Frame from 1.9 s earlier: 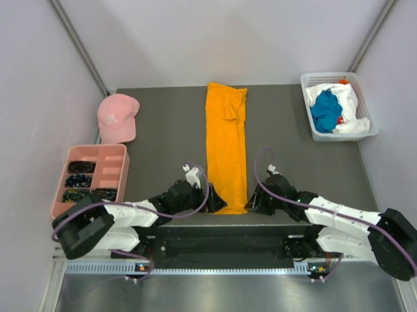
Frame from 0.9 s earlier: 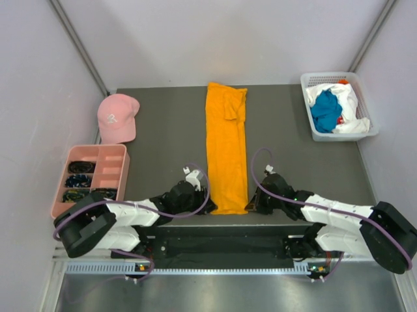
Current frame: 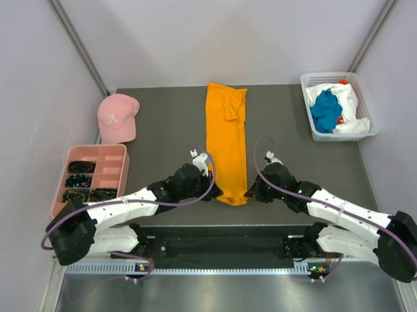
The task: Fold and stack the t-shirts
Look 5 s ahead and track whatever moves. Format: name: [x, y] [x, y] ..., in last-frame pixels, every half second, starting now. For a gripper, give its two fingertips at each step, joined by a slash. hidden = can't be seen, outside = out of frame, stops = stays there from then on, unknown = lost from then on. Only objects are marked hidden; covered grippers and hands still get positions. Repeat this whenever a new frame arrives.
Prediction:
orange t-shirt: [227, 143] [227, 133] [227, 128] [227, 125] stops
robot's left gripper: [222, 193]/[222, 193] [219, 176]/[219, 176] [215, 153]/[215, 153] [214, 141]/[214, 141] [213, 140]/[213, 140] [217, 133]/[217, 133] [205, 127]/[221, 125] [196, 123]/[213, 121] [180, 116]/[197, 111] [180, 118]/[197, 114] [180, 120]/[197, 115]
robot's right gripper: [246, 195]/[246, 195] [252, 166]/[252, 166] [248, 146]/[248, 146] [243, 131]/[243, 131] [241, 133]/[241, 133] [245, 129]/[245, 129] [241, 125]/[252, 128] [243, 128]/[255, 130] [229, 133]/[239, 135] [219, 128]/[229, 129] [220, 121]/[232, 120]

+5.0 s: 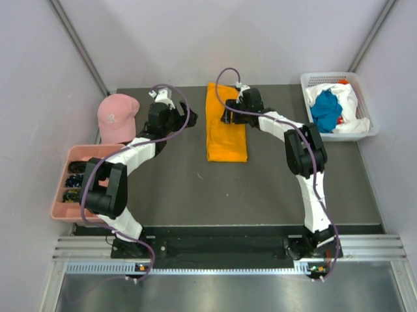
robot's left gripper: [180, 120]/[197, 115] [184, 120]/[201, 117] [201, 154]/[217, 153] [195, 162]/[212, 161] [201, 159]/[217, 158] [205, 160]/[214, 159] [207, 157]/[216, 156] [207, 156]/[216, 156] [207, 156]/[213, 155] [212, 155]/[212, 154] [211, 158]/[211, 158]
robot's right gripper: [221, 120]/[232, 120] [229, 107]/[243, 106] [246, 133]/[262, 134] [245, 158]/[260, 160] [243, 160]/[249, 161] [244, 160]/[247, 161] [242, 158]/[246, 159] [243, 157]/[247, 158] [245, 156]/[247, 157] [244, 156]/[244, 156] [247, 160]/[247, 160]

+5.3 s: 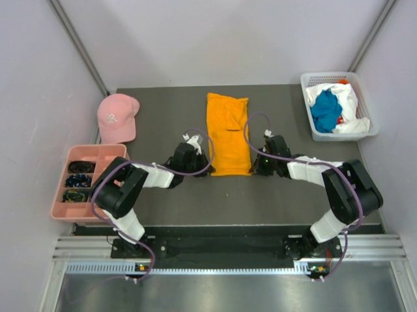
orange t-shirt: [229, 135] [227, 160] [226, 161] [225, 155] [225, 151] [224, 148] [223, 147] stops
robot's left gripper: [214, 170]/[214, 170] [212, 198]/[212, 198] [207, 203]/[207, 203] [211, 175]/[211, 175] [212, 159]/[212, 159] [206, 141]/[206, 141] [208, 135]/[208, 135] [209, 129]/[209, 129] [200, 127]/[216, 125] [181, 108]/[199, 103] [192, 117]/[207, 114]
robot's right gripper: [251, 171]/[251, 171] [252, 200]/[252, 200] [254, 203]/[254, 203] [255, 177]/[255, 177] [253, 153]/[253, 153] [245, 136]/[245, 136] [243, 131]/[243, 131] [244, 127]/[244, 127] [239, 124]/[250, 127] [248, 114]/[262, 117] [239, 129]/[250, 132]

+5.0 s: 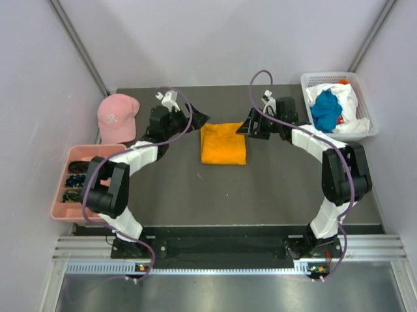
robot's left gripper: [195, 121]/[209, 117] [213, 124]/[219, 120] [221, 124]/[225, 120] [224, 135]/[231, 130] [222, 129]/[232, 125] [220, 120]/[230, 116] [208, 141]/[222, 138] [211, 147]/[228, 146] [208, 148]/[225, 148] [206, 151]/[223, 150] [205, 152]/[223, 151]
robot's right gripper: [237, 132]/[248, 135] [231, 133]/[239, 137] [230, 136]/[239, 141] [230, 137]/[240, 142] [230, 139]/[240, 144] [233, 139]/[244, 144] [234, 125]/[246, 128] [230, 120]/[241, 124] [221, 122]/[233, 125] [217, 126]/[229, 130] [216, 124]/[227, 128]

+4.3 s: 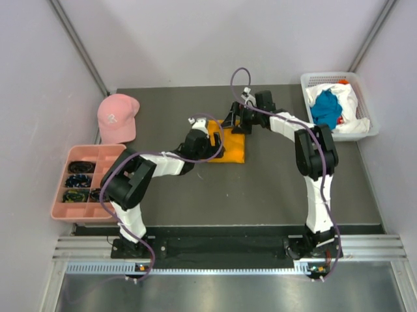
robot's left gripper: [207, 149]/[224, 149] [205, 152]/[223, 151] [205, 152]/[223, 151] [206, 152]/[223, 152] [206, 153]/[224, 153] [205, 148]/[223, 147] [206, 124]/[225, 124] [204, 123]/[221, 120] [207, 118]/[223, 115] [214, 122]/[225, 117] [213, 122]/[224, 116]
robot's right gripper: [219, 128]/[230, 132] [217, 123]/[227, 127] [216, 122]/[227, 126] [217, 120]/[227, 125] [221, 118]/[232, 123] [226, 143]/[239, 148] [227, 145]/[239, 150] stops

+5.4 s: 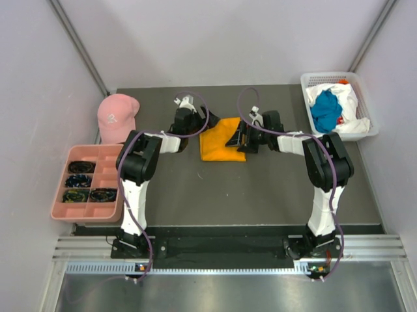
pink baseball cap: [117, 118] [117, 118] [117, 118] [117, 118] [117, 118] [117, 117] [117, 117] [118, 117] [119, 117] [123, 116] [162, 109]
robot's left gripper: [205, 124]/[218, 118] [193, 117]/[210, 113] [181, 96]/[200, 92] [158, 109]/[178, 104] [121, 100]/[140, 92] [110, 109]/[128, 101] [105, 108]/[123, 100] [99, 110]/[116, 102] [106, 113]/[115, 108] [115, 110]/[115, 110] [154, 97]/[154, 96]
robot's right gripper: [225, 146]/[237, 150] [225, 146]/[237, 150] [225, 144]/[238, 148] [228, 127]/[242, 130] [235, 140]/[250, 141] [236, 142]/[250, 143] [235, 143]/[250, 145] [235, 145]/[249, 147] stops

